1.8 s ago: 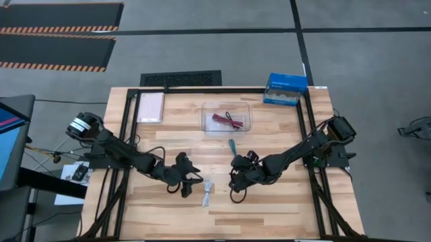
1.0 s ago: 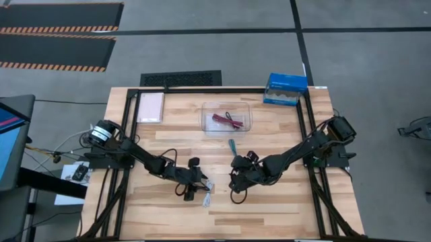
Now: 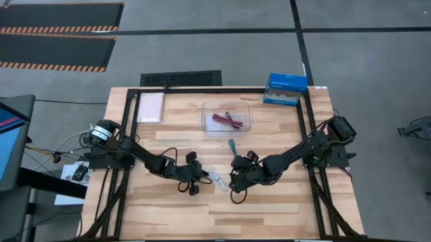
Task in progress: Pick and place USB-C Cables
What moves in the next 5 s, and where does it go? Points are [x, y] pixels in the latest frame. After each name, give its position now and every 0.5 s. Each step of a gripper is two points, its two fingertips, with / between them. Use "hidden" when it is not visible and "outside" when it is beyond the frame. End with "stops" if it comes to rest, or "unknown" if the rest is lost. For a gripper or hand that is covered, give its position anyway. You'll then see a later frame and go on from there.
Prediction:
white bundled cable: [218, 181] [219, 174] [214, 156] [205, 124] [208, 98] [215, 90] [219, 92] [220, 92] [221, 93] [224, 93] [226, 93]
robot's left gripper: [209, 175]/[209, 175] [209, 170]/[209, 170] [202, 157]/[202, 157] [189, 125]/[189, 125] [196, 102]/[196, 102] [207, 96]/[207, 96] [211, 100]/[211, 100] [212, 101]/[212, 101] [212, 101]/[211, 101] [214, 101]/[214, 101] [215, 102]/[215, 102]
robot's right gripper: [229, 175]/[235, 166] [229, 175]/[235, 166] [226, 173]/[231, 163] [224, 163]/[229, 153] [244, 119]/[251, 109] [247, 106]/[252, 97] [232, 101]/[238, 93] [226, 99]/[231, 90] [226, 98]/[230, 89] [219, 98]/[224, 90] [219, 95]/[223, 87]

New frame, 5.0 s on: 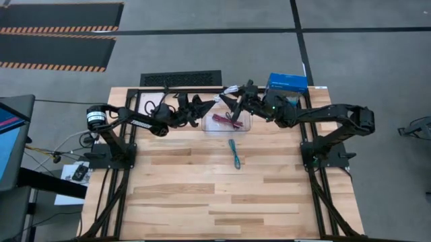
white bundled cable: [226, 93] [226, 94] [233, 89] [227, 101] [221, 113] [215, 125] stops
robot's left gripper: [215, 102]/[215, 102] [216, 103]/[216, 103] [217, 109]/[215, 112] [202, 109]/[201, 112] [184, 101]/[186, 105] [182, 104]/[185, 108] [182, 104]/[184, 108] [181, 105]/[184, 109] [181, 106]/[184, 110] [182, 108]/[185, 112] [192, 131]/[193, 137]
robot's right gripper: [219, 95]/[223, 87] [221, 92]/[222, 91] [229, 87]/[230, 86] [229, 104]/[230, 103] [217, 112]/[217, 112] [216, 125]/[217, 124] [219, 125]/[220, 124] [218, 127]/[219, 123] [218, 119]/[220, 112] [248, 107]/[251, 101] [270, 131]/[274, 127]

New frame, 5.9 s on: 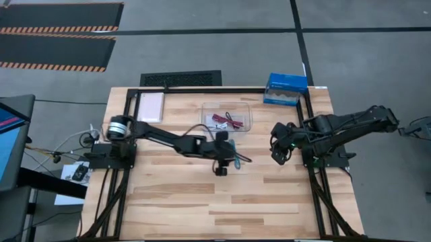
teal bundled cable: [234, 154] [234, 154] hidden hidden [203, 169] [203, 169] hidden hidden hidden hidden [204, 163]
robot's left gripper: [235, 152]/[235, 159] [240, 155]/[239, 161] [216, 170]/[216, 177] [211, 171]/[209, 178] [204, 154]/[207, 160] [210, 160]/[214, 166] [205, 151]/[211, 155] [195, 160]/[202, 162] [202, 164]/[208, 165] [201, 166]/[207, 168] [201, 165]/[201, 165]

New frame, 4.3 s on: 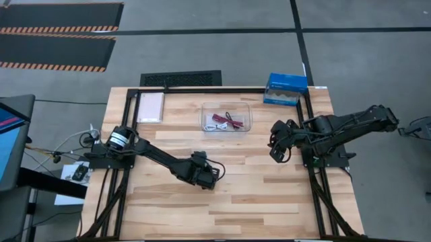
teal bundled cable: hidden [204, 163] [203, 163] [198, 157] [193, 150] [183, 143] [173, 137] [175, 137] [178, 139] [185, 141] [186, 138]
robot's left gripper: [202, 167]/[208, 169] [201, 164]/[201, 164] [201, 165]/[201, 165] [200, 158]/[200, 158] [195, 156]/[195, 156] [179, 138]/[179, 138] [171, 139]/[171, 139] [174, 139]/[174, 139] [177, 141]/[177, 141] [185, 143]/[185, 143] [188, 139]/[188, 139]
robot's right gripper: [267, 146]/[271, 140] [267, 146]/[270, 140] [267, 146]/[270, 140] [264, 144]/[267, 139] [256, 140]/[258, 134] [268, 132]/[269, 126] [277, 132]/[279, 126] [268, 139]/[268, 133] [268, 136]/[267, 130] [293, 123]/[291, 117] [280, 134]/[280, 128]

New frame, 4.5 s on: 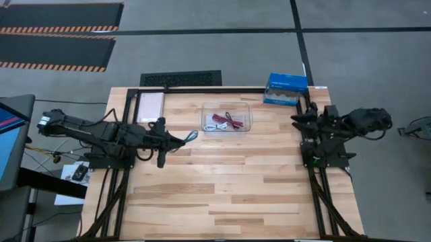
teal bundled cable: [185, 141] [186, 138] [188, 135] [189, 132] [197, 134] [201, 135] [202, 136] [203, 137] [202, 136] stops
robot's left gripper: [185, 143]/[185, 143] [188, 139]/[188, 139] [191, 137]/[191, 137] [190, 133]/[190, 133] [199, 136]/[199, 136] [202, 141]/[202, 141] [202, 142]/[202, 142] [205, 138]/[205, 138] [204, 136]/[204, 136] stops
robot's right gripper: [293, 123]/[291, 117] [280, 134]/[280, 128] [277, 136]/[277, 129] [284, 122]/[285, 117] [276, 129]/[277, 123] [273, 138]/[273, 131] [263, 142]/[263, 135] [262, 142]/[262, 135] [267, 138]/[266, 131] [272, 135]/[270, 129] [271, 135]/[270, 130]

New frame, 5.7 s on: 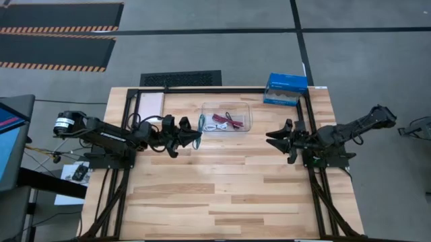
teal bundled cable: [199, 132] [199, 132] [200, 131] [203, 132] [206, 132] [209, 132] [209, 132] [209, 132] [211, 130] [217, 124] [229, 118]
robot's left gripper: [201, 134]/[201, 134] [201, 134]/[201, 134] [202, 133]/[202, 133] [204, 134]/[204, 134] [210, 135]/[210, 135] [211, 135]/[211, 135] [211, 135]/[211, 135] [211, 134]/[211, 134] [211, 133]/[211, 139] [210, 135]/[211, 143] [210, 139]/[211, 146]
robot's right gripper: [267, 140]/[266, 134] [266, 139]/[266, 135] [265, 140]/[265, 136] [251, 131]/[253, 127] [233, 130]/[236, 123] [212, 132]/[215, 121] [206, 130]/[209, 122] [207, 128]/[207, 127] [208, 125]/[208, 125] [213, 119]/[213, 118] [228, 111]/[228, 111]

